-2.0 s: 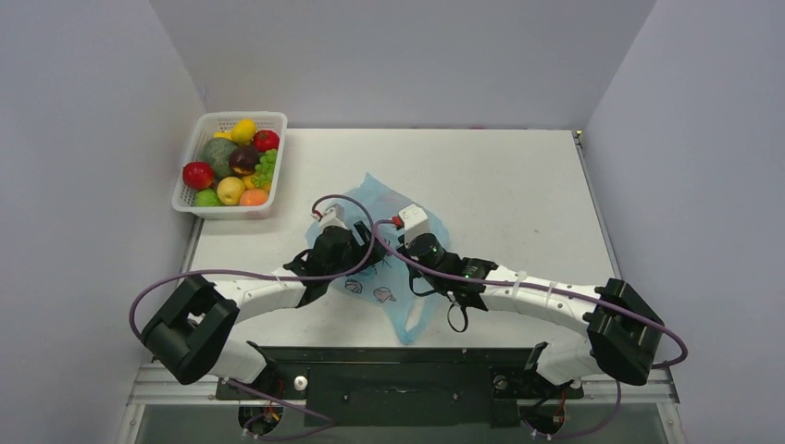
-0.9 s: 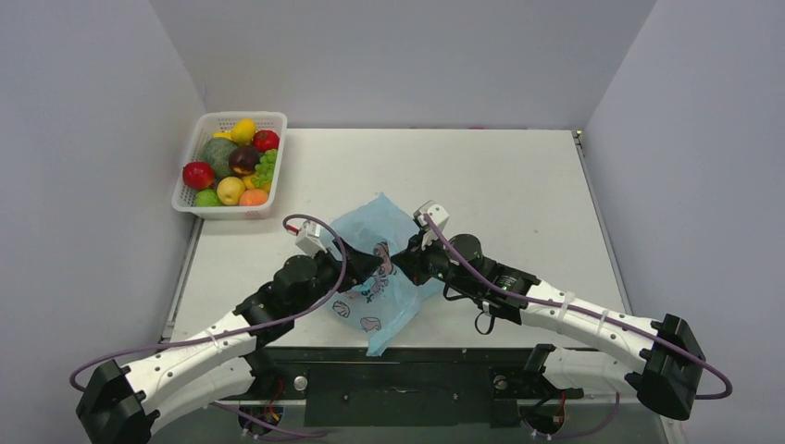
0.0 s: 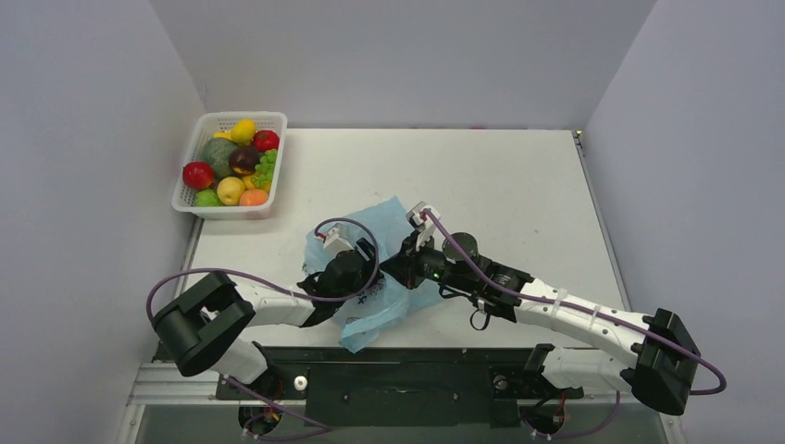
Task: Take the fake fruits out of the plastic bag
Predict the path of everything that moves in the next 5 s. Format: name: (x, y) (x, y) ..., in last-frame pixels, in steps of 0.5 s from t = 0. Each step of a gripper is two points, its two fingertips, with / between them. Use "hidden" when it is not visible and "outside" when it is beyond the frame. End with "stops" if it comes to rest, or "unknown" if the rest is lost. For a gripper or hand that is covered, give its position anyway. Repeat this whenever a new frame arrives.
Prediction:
light blue printed plastic bag: (373, 272) (377, 272) (387, 272) (399, 277) (400, 277) (386, 281) (385, 288) (390, 292) (377, 295) (369, 305) (366, 303)
red-orange fake mango: hidden hidden hidden (413, 288) (411, 282) (393, 278) hidden (385, 283) hidden hidden hidden
robot's left gripper: (379, 266)/(393, 257) (383, 255)/(402, 247) (403, 257)/(426, 254) (415, 265)/(436, 266) (412, 264)/(428, 265) (390, 265)/(405, 264) (381, 275)/(409, 273) (382, 268)/(412, 266) (384, 283)/(403, 281) (379, 285)/(404, 282) (367, 291)/(390, 287)
robot's right gripper: (380, 265)/(381, 264) (378, 269)/(379, 268) (380, 271)/(381, 270) (409, 284)/(411, 282) (439, 282)/(441, 281) (436, 287)/(438, 286) (433, 299)/(435, 298) (428, 312)/(444, 308) (409, 318)/(437, 313) (393, 317)/(416, 317) (401, 320)/(403, 319)

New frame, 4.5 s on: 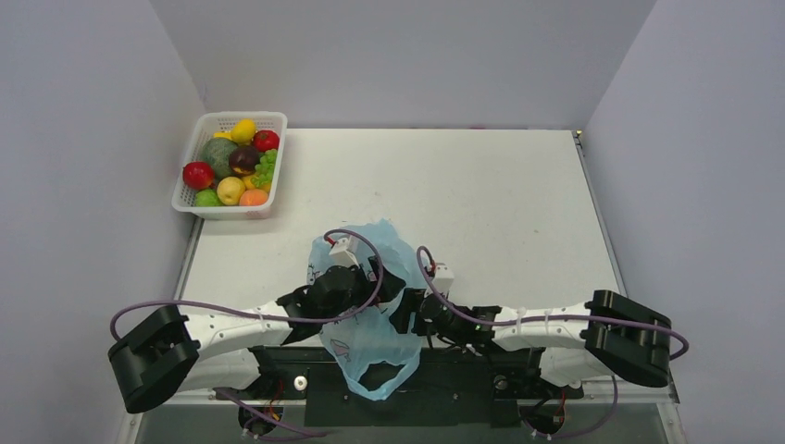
light blue printed plastic bag: (368, 305) (366, 303) (367, 302) (371, 301) (375, 297) (380, 291) (384, 289) (379, 291) (372, 287) (396, 270) (441, 242)
red-orange fake mango: hidden hidden (369, 288) (374, 286) hidden hidden (384, 272) (368, 269) (347, 262) (357, 281) (336, 233)
robot's left gripper: (378, 284)/(403, 281) (366, 291)/(389, 288) (356, 286)/(372, 285) (358, 287)/(375, 286) (361, 280)/(387, 282) (371, 282)/(389, 285) (376, 260)/(393, 261) (360, 256)/(373, 255) (335, 249)/(338, 241) (353, 266)/(360, 256) (331, 207)/(342, 200)
robot's right gripper: (392, 318)/(414, 317) (401, 320)/(403, 319) (403, 318)/(404, 318) (402, 319)/(404, 319) (401, 319)/(403, 318) (400, 319)/(402, 318) (401, 319)/(403, 319) (400, 319)/(402, 319) (402, 317)/(404, 317) (427, 299)/(429, 299) (466, 274)/(468, 274)

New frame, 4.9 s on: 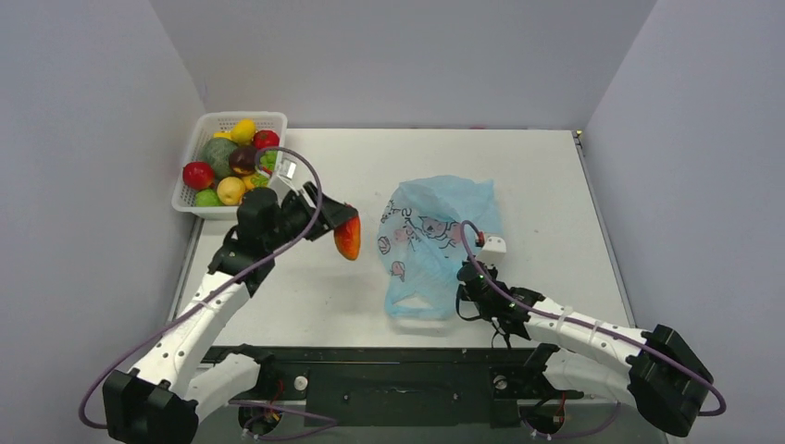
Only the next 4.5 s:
light blue printed plastic bag: (439, 243) (454, 235) (454, 235) (451, 238) (450, 240) (449, 242) (448, 243) (448, 243) (478, 233) (495, 232)
red-orange fake mango: (347, 235) (260, 212) (230, 178) (221, 143) (230, 151) (239, 166) (249, 182) (253, 189) stops
robot's left gripper: (344, 218)/(355, 211) (233, 207)/(242, 192) (199, 173)/(208, 159) (204, 140)/(211, 125) (209, 135)/(218, 123) (203, 171)/(212, 158) (234, 178)/(243, 165) (224, 192)/(241, 171) (225, 187)/(244, 166) (318, 221)/(339, 214)
robot's right gripper: (461, 277)/(464, 278) (479, 266)/(482, 267) (477, 268)/(479, 269) (475, 270)/(477, 271) (476, 271)/(478, 271) (475, 274)/(476, 274) (475, 273)/(477, 273) (474, 272)/(476, 272) (498, 264)/(501, 265) (505, 249)/(537, 263)

